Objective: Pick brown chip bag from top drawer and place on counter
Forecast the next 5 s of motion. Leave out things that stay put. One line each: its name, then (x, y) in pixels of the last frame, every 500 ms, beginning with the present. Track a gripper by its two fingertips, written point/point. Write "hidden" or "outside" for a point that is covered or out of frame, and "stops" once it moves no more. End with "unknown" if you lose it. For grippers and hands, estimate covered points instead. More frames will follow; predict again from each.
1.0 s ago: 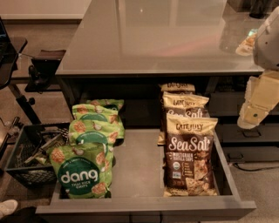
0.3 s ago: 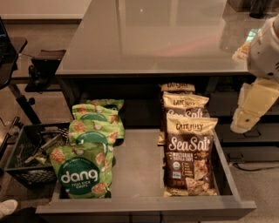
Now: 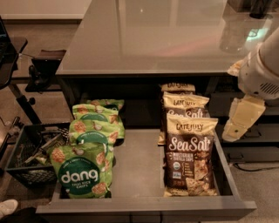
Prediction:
brown Sea Salt chip bag: (191, 155) (191, 155) (191, 155) (191, 155) (191, 155) (191, 155) (190, 156) (190, 156) (191, 157) (195, 154) (200, 144)
robot gripper: (227, 138)/(229, 72) (218, 148)/(222, 90) (215, 151)/(220, 96) (207, 151)/(213, 100) (201, 152)/(208, 104) (195, 152)/(203, 109) (193, 150)/(200, 115) (193, 145)/(199, 122) (195, 138)/(197, 130) (202, 137)/(204, 129) (212, 130)/(214, 123)

